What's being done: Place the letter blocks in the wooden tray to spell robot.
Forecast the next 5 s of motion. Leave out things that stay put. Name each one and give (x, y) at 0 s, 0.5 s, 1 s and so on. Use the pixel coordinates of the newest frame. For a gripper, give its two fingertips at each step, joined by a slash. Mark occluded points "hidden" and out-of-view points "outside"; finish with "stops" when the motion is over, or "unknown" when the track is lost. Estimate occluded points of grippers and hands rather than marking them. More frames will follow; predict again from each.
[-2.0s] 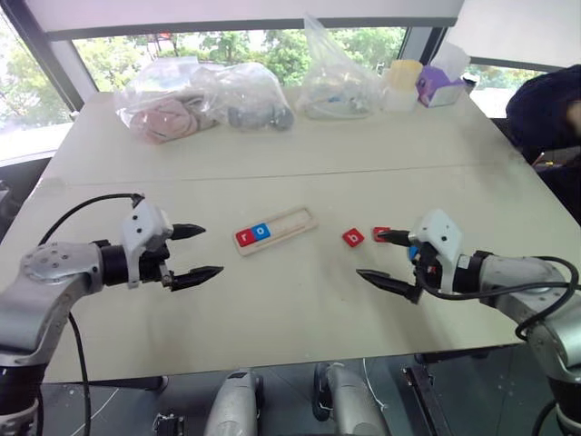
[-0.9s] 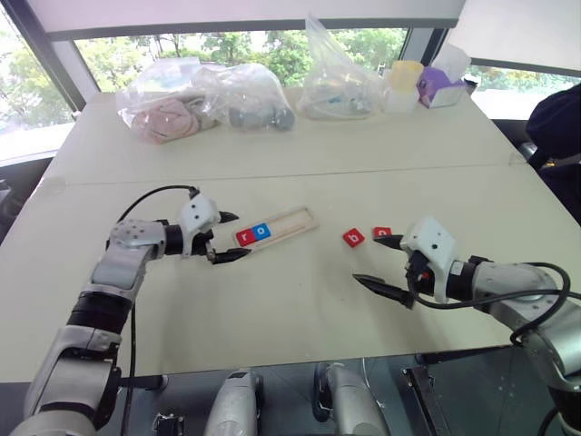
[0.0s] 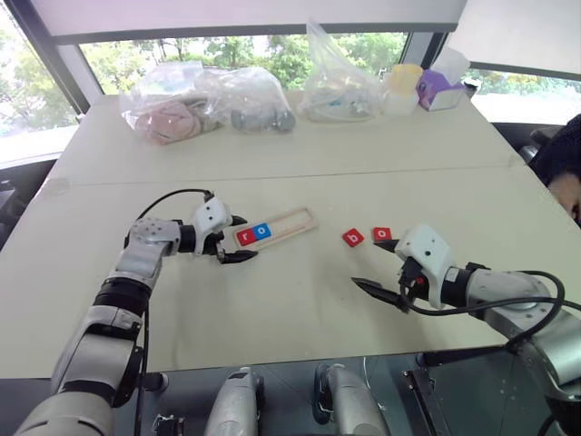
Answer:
wooden tray: (275, 231) (280, 240) (291, 285) (294, 292) stops
red letter r block: (245, 237) (254, 243) (262, 284) (265, 292) stops
blue letter o block: (261, 232) (275, 237) (286, 282) (289, 289) stops
red letter b block: (352, 237) (352, 237) (352, 237) (352, 237) (352, 237) (352, 237) (350, 238) (369, 258) (388, 278) stops
left gripper: (248, 222)/(259, 253) (251, 232)/(259, 261) (260, 270)/(263, 306) (261, 277)/(266, 314) (260, 273)/(263, 315) (237, 258)/(242, 302) (232, 248)/(241, 293) (235, 243)/(244, 289) (238, 239)/(246, 284) (238, 250)/(244, 297) (240, 250)/(246, 298)
right gripper: (372, 243)/(350, 278) (374, 241)/(351, 276) (363, 238)/(343, 277) (360, 243)/(340, 281) (371, 211)/(345, 242) (349, 230)/(328, 240) (350, 232)/(338, 237) (369, 252)/(355, 257) (389, 273)/(373, 278) (375, 261)/(353, 273) (399, 263)/(396, 308)

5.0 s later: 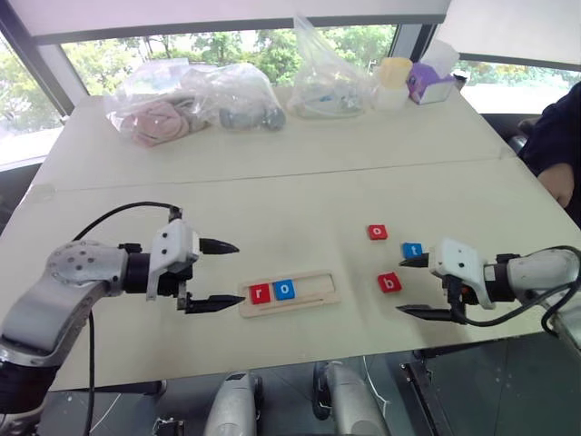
red letter b block: (389, 282) (393, 285) (398, 283) (396, 280) (395, 280) (386, 276) (364, 273) (312, 281) (309, 285) stops
left gripper: (240, 250)/(246, 298) (242, 233)/(251, 282) (242, 230)/(252, 279) (246, 232)/(255, 281) (247, 233)/(256, 282) (247, 232)/(256, 281) (247, 232)/(256, 281) (250, 239)/(256, 289) stops
right gripper: (399, 263)/(396, 308) (388, 262)/(387, 304) (387, 271)/(388, 295) (375, 264)/(375, 296) (381, 262)/(382, 298) (380, 261)/(380, 291) (363, 263)/(363, 284) (310, 270)/(312, 292) (307, 274)/(309, 295) (303, 267)/(309, 305) (321, 231)/(318, 264)

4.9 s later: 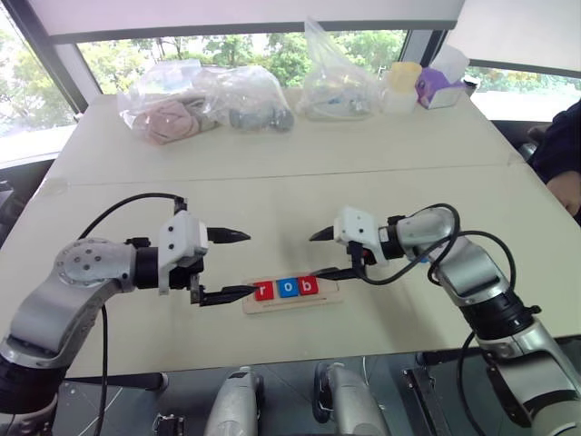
red letter o block: hidden (381, 233) (379, 232) (377, 236) (377, 261) (374, 273) (375, 275) (372, 276) (350, 278) (330, 281) (329, 281)
left gripper: (251, 237)/(259, 288) (254, 237)/(261, 288) (257, 240)/(263, 291) (261, 240)/(267, 291) (262, 241)/(270, 291) (263, 240)/(271, 291) (264, 239)/(271, 289) (267, 236)/(276, 286) stops
right gripper: (309, 239)/(310, 274) (369, 201)/(350, 223) (372, 213)/(360, 233) (374, 226)/(364, 239) (375, 250)/(368, 264) (375, 259)/(363, 277) (378, 249)/(358, 283) (365, 256)/(367, 295) (346, 262)/(347, 292) (327, 270)/(329, 292) (325, 270)/(327, 292)

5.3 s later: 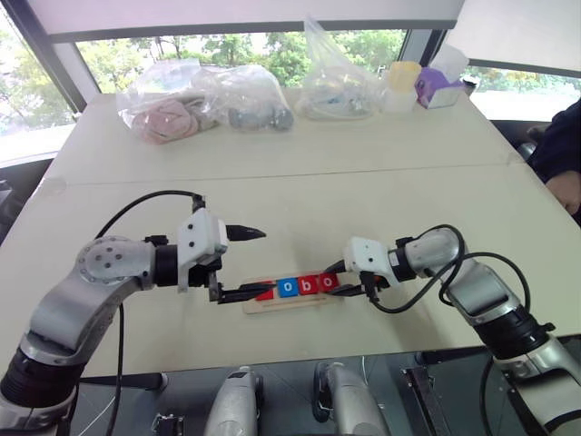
blue letter o block: (287, 288) (287, 288) (287, 288) (287, 288) (287, 288) (287, 288) (285, 288) (281, 288) (274, 289) stops
red letter b block: (307, 285) (307, 285) (307, 285) (307, 285) (307, 285) (307, 285) (305, 285) (299, 286) (292, 286) stops
red letter o block: (328, 282) (327, 283) (327, 284) (327, 283) (327, 282) (327, 282) (324, 282) (317, 283) (310, 283) stops
right gripper: (324, 271)/(327, 292) (320, 266)/(324, 300) (322, 253)/(327, 294) (327, 250)/(328, 291) (327, 254)/(329, 295) (332, 247)/(334, 288) (334, 242)/(334, 283) (327, 245)/(327, 285) (326, 240)/(324, 280) (355, 215)/(343, 251) (386, 212)/(370, 239)

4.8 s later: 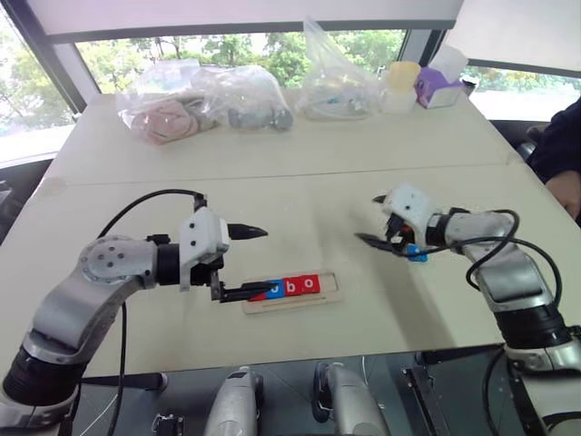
blue letter t block: (417, 253) (417, 253) (415, 253) (383, 272) (379, 279) (379, 285) (379, 286) (379, 287) (378, 286) (364, 284) (336, 282)
left gripper: (269, 233)/(278, 284) (271, 233)/(279, 283) (271, 232)/(279, 282) (272, 232)/(281, 282) (271, 232)/(280, 282) (271, 233)/(279, 283) (269, 238)/(275, 290) (265, 245)/(271, 298) (251, 251)/(256, 303) (245, 249)/(249, 302) (243, 245)/(248, 298)
right gripper: (372, 200)/(355, 234) (406, 231)/(393, 247) (411, 241)/(401, 251) (388, 259)/(371, 272) (380, 266)/(360, 280) (374, 272)/(351, 290) (377, 265)/(365, 294) (376, 265)/(376, 303) (374, 269)/(379, 302) (361, 273)/(364, 294) (332, 271)/(335, 292)

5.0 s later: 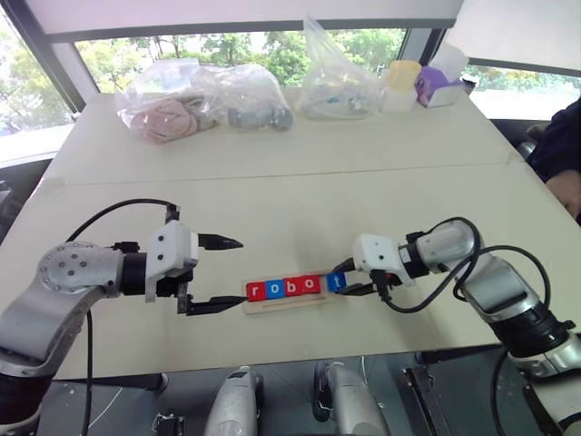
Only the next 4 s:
left gripper: (243, 245)/(248, 298) (244, 241)/(251, 292) (248, 234)/(256, 286) (251, 235)/(259, 287) stops
right gripper: (332, 271)/(335, 292) (325, 271)/(328, 292) (326, 271)/(328, 292) (320, 253)/(326, 296) (335, 233)/(338, 273) (343, 232)/(343, 271) (346, 232)/(345, 271) (334, 235)/(335, 276) (346, 232)/(345, 272)

